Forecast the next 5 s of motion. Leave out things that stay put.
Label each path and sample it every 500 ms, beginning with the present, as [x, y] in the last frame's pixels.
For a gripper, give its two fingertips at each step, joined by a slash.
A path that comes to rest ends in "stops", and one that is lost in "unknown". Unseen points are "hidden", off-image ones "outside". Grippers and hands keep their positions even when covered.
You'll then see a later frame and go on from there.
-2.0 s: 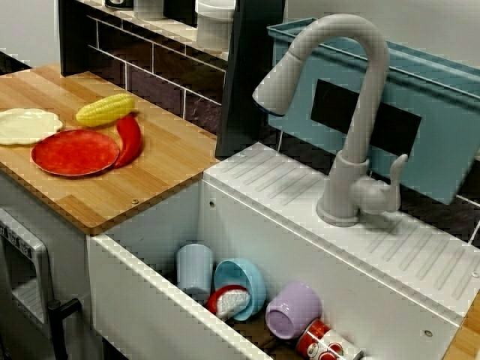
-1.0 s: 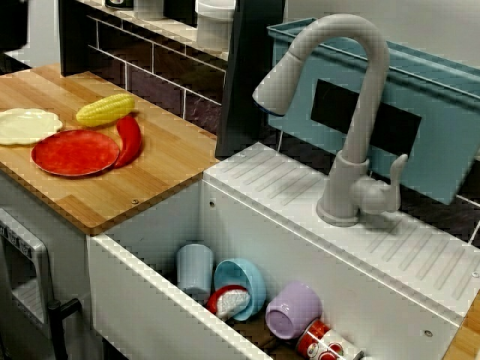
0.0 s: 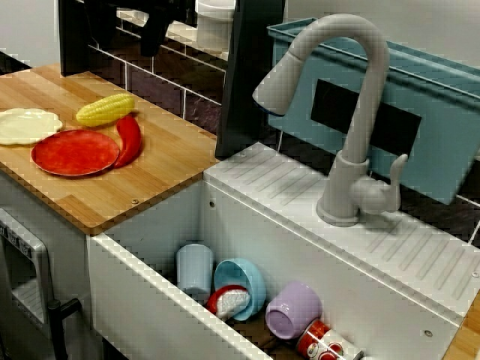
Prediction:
black robot gripper: [103, 49]/[148, 56] [114, 55]/[155, 59] [112, 65]/[152, 68] [111, 89]/[148, 93] [105, 96]/[142, 100] [98, 98]/[136, 104] [97, 98]/[134, 103] [96, 98]/[135, 101] [102, 102]/[141, 104] [117, 115]/[154, 116] [126, 134]/[160, 138]

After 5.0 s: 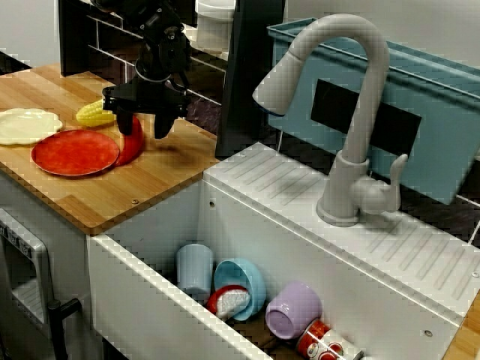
red chili pepper: [131, 141] [127, 140] [122, 140] [118, 139] [116, 137] [121, 110] [115, 97] [91, 85] [70, 77] [52, 75] [35, 74]
yellow corn cob: [106, 110] [101, 108] [97, 106] [92, 104] stops
red plate: [76, 152] [71, 152] [67, 152] [62, 152] [60, 153] stops
black robot gripper: [126, 134]/[160, 138] [120, 136]/[152, 140] [113, 138]/[143, 142] [107, 140]/[135, 144] [105, 139]/[132, 142] [109, 114]/[136, 116] [103, 101]/[131, 103] [81, 88]/[108, 93] [62, 79]/[87, 86] [45, 76]/[69, 83] [29, 74]/[53, 83]

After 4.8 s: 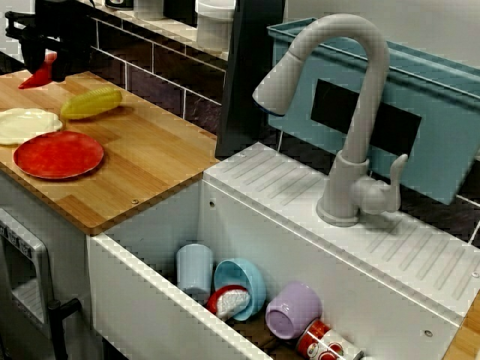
red chili pepper: [41, 74] [26, 76] [14, 81] [7, 93] [12, 109] [9, 120] stops
black robot gripper: [35, 74]/[59, 82] [21, 76]/[45, 85] [9, 82]/[33, 91] [1, 93]/[25, 102] [5, 108]/[30, 116] [3, 122]/[27, 130] [0, 123]/[26, 131] [7, 106]/[39, 115] [17, 88]/[53, 99] [31, 82]/[66, 94] [47, 84]/[77, 95]

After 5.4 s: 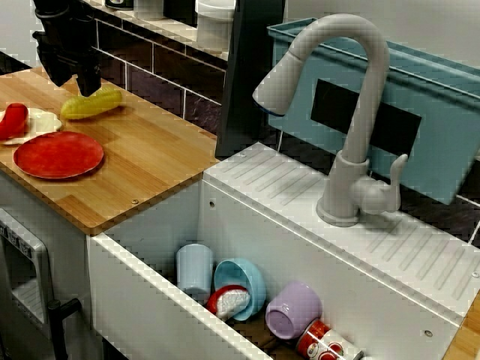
yellow corn cob: [91, 103] [91, 103] [91, 103] [91, 103] [91, 103] [87, 103] [82, 103] [78, 82] [68, 68] [56, 62] [38, 67]
black robot gripper: [59, 85]/[87, 96] [67, 92]/[97, 102] [75, 92]/[105, 102] [76, 92]/[106, 102] [77, 92]/[107, 103] [75, 99]/[102, 110] [71, 101]/[97, 111] [66, 80]/[92, 90] [54, 65]/[81, 74] [40, 56]/[68, 66] [20, 61]/[49, 72]

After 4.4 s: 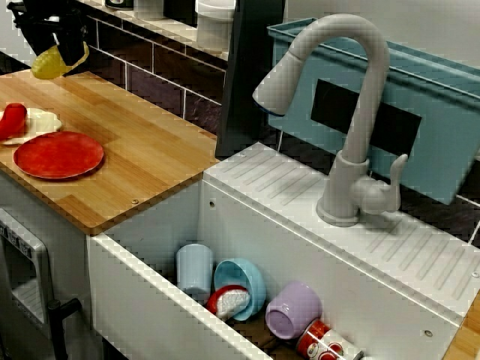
yellow corn cob: [59, 61] [42, 66] [24, 70] [36, 90] [48, 110] [58, 127] [57, 135] [57, 142] [56, 146] stops
black robot gripper: [44, 56]/[71, 65] [24, 60]/[53, 71] [3, 65]/[35, 76] [17, 84]/[47, 97] [30, 103]/[60, 118] [41, 118]/[71, 134] [42, 116]/[73, 130] [43, 113]/[76, 127] [46, 106]/[80, 118] [51, 92]/[87, 103] [56, 83]/[94, 92]

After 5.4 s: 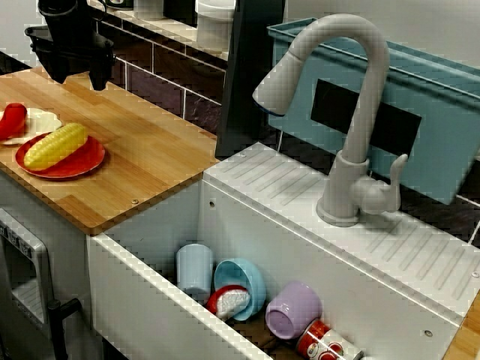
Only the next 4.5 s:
black robot gripper: [59, 83]/[99, 90] [61, 62]/[101, 67] [63, 45]/[104, 51] [63, 25]/[104, 31] [65, 17]/[107, 22] [68, 12]/[109, 16] [70, 10]/[111, 13] [68, 11]/[110, 14] [61, 7]/[102, 11] [60, 8]/[101, 11]

